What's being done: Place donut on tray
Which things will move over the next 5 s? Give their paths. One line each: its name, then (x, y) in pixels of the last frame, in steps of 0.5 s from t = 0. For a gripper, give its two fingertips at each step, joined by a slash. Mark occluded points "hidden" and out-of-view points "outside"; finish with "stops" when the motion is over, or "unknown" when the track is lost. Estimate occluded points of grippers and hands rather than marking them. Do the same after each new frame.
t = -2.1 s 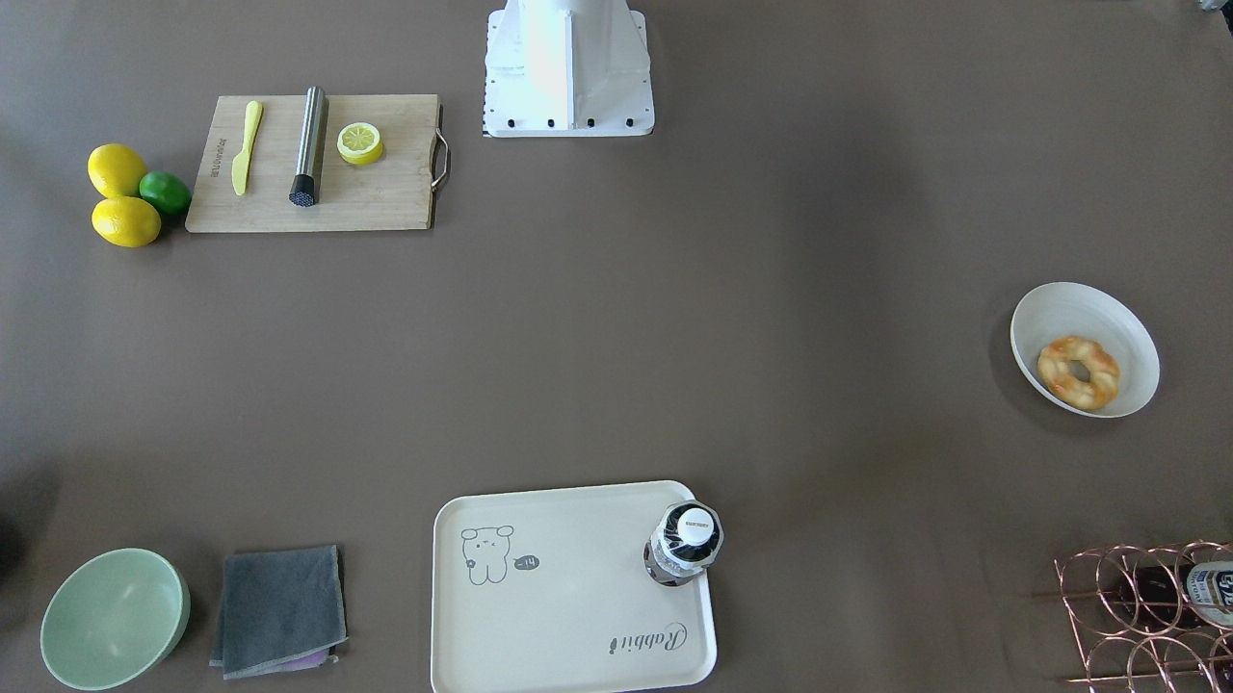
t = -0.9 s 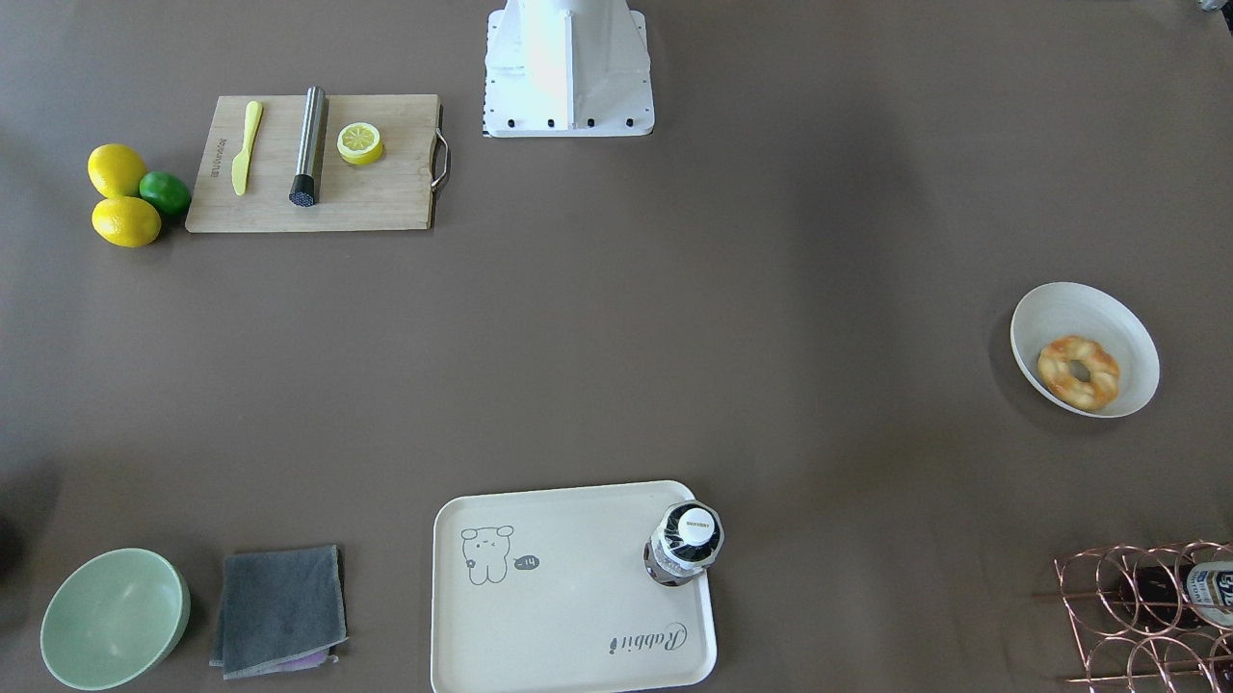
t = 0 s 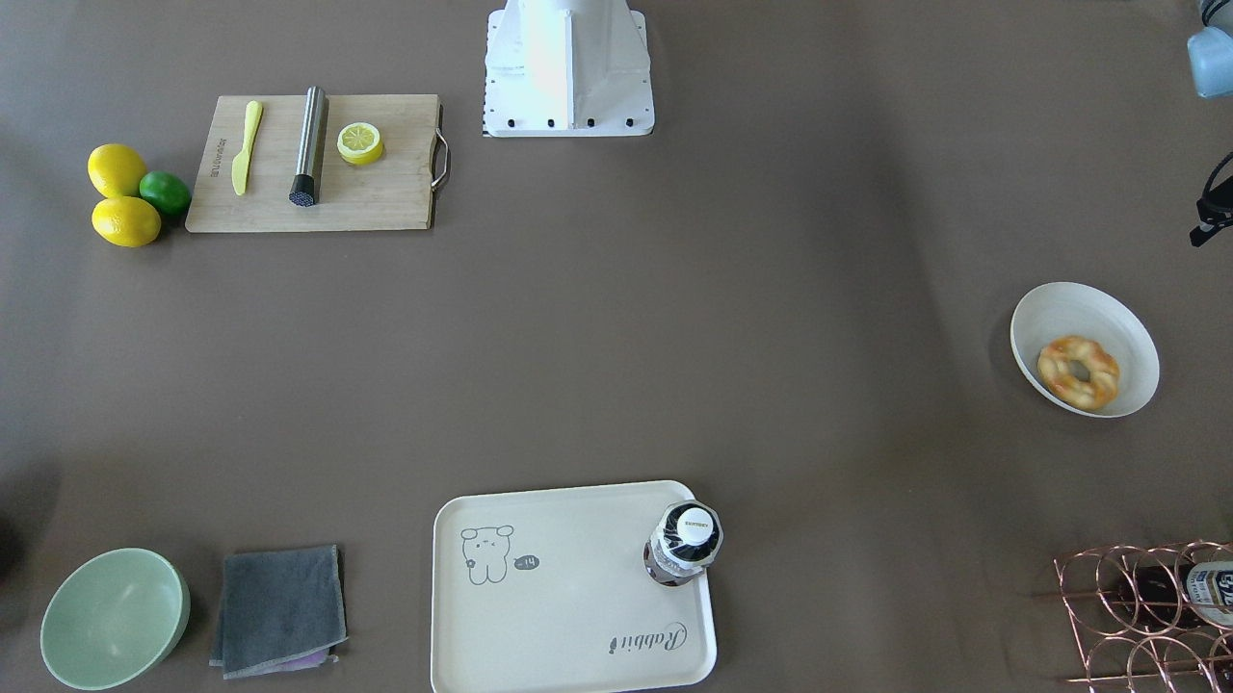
white plate: (1085, 348) (1085, 348) (1085, 348) (1085, 348) (1076, 350) (1048, 357) (1019, 364) (956, 361) (837, 344) (737, 326) (682, 307)
golden donut: (1079, 372) (1079, 372) (1079, 372) (1079, 372) (1070, 374) (1041, 381) (1012, 388) (948, 387) (828, 371) (727, 355) (673, 335)
robot's left gripper: outside/(1196, 244) (1226, 296)/(1158, 288) (1191, 339)/(1129, 337) (1169, 346)/(1110, 346) (1166, 343)/(1112, 343) (1159, 339)/(1118, 340) (1116, 343)/(1109, 343) (1049, 342)/(1046, 343) (915, 321)/(913, 322) (777, 288)/(775, 289) (692, 261)/(690, 262)
robot's right gripper: outside outside outside outside outside outside outside outside (174, 271)/(103, 272) (381, 260)/(318, 256) (492, 225)/(428, 226)

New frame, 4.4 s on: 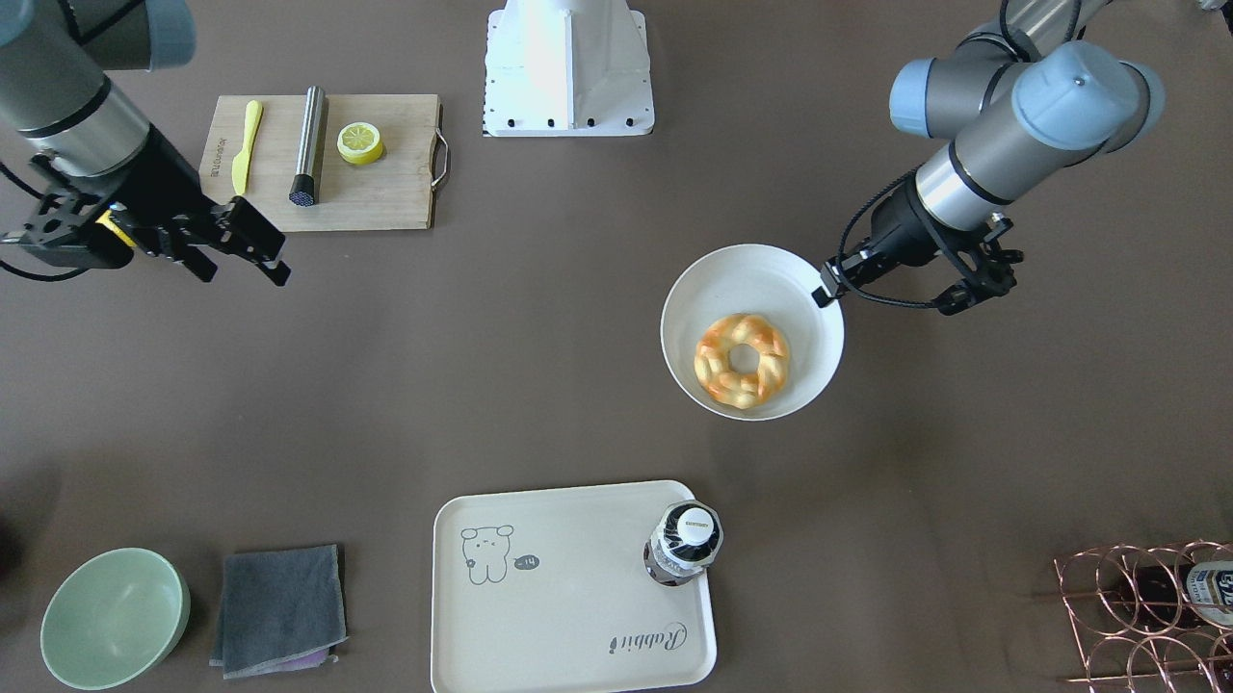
white plate: (751, 331) (697, 312) (643, 293) (593, 274) (592, 261) (591, 248) (586, 245) (565, 288) (543, 332) (532, 414) (529, 528)
golden donut: (742, 360) (688, 340) (634, 320) (586, 301) (585, 289) (584, 276) (579, 273) (554, 316) (530, 358) (515, 437) (508, 548)
robot's left gripper: (812, 295)/(810, 296) (708, 269)/(706, 270) (671, 249)/(669, 250) (664, 236)/(661, 237) (667, 219)/(665, 219) (663, 213)/(660, 214) (672, 210)/(644, 216) (705, 210)/(655, 222) (760, 225)/(714, 243) (862, 225)/(816, 243) (1014, 223)/(957, 229)
robot's right gripper: (335, 269)/(270, 265) (466, 233)/(403, 233) (542, 208)/(478, 207) (548, 209)/(493, 206) (543, 216)/(493, 213) (523, 216)/(518, 216) (522, 215)/(518, 215) (512, 227)/(509, 227) (479, 293)/(477, 292) (485, 418)/(484, 416) (487, 502)/(485, 499)

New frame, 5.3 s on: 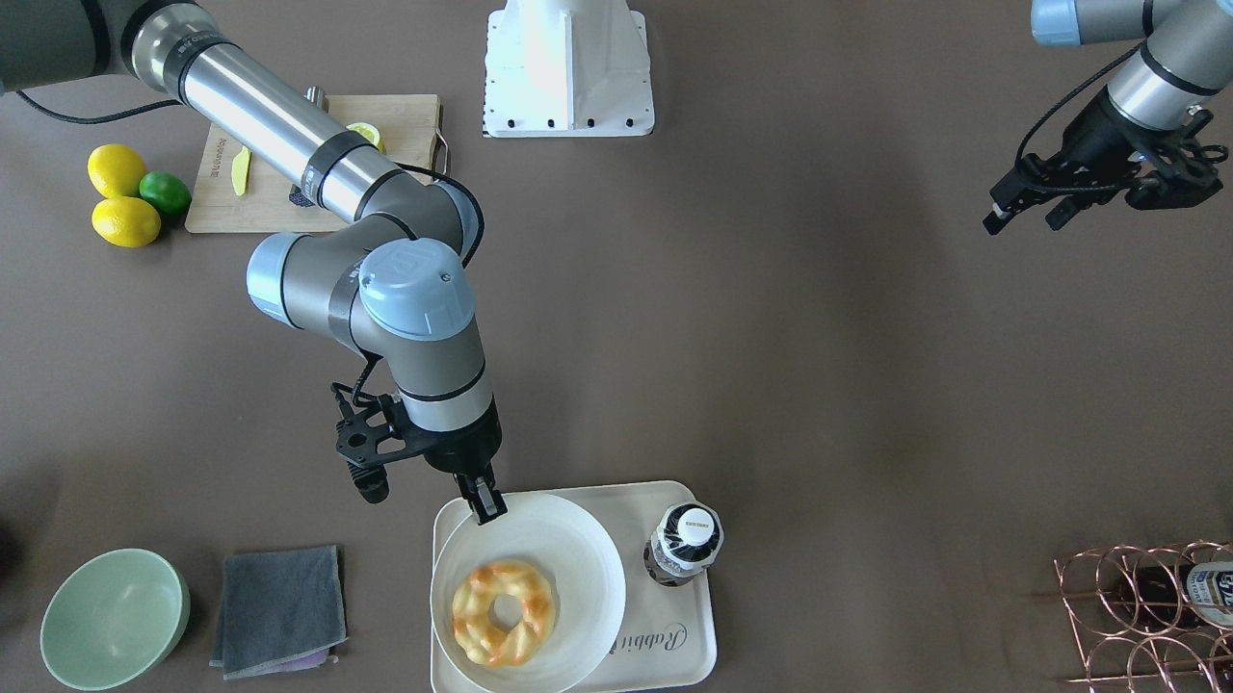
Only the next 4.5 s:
robot's left gripper: (1074, 223)/(1013, 224) (1110, 222)/(1046, 219) (1118, 218)/(1055, 214) (1169, 206)/(1103, 193) (1191, 207)/(1124, 191) (1196, 208)/(1129, 191) (1207, 213)/(1140, 196) outside/(1181, 191) outside outside
robot's right gripper: (497, 519)/(496, 516) (504, 523)/(502, 518) (489, 550)/(464, 496) (349, 456)/(303, 410) (135, 356)/(74, 336) outside outside outside stops

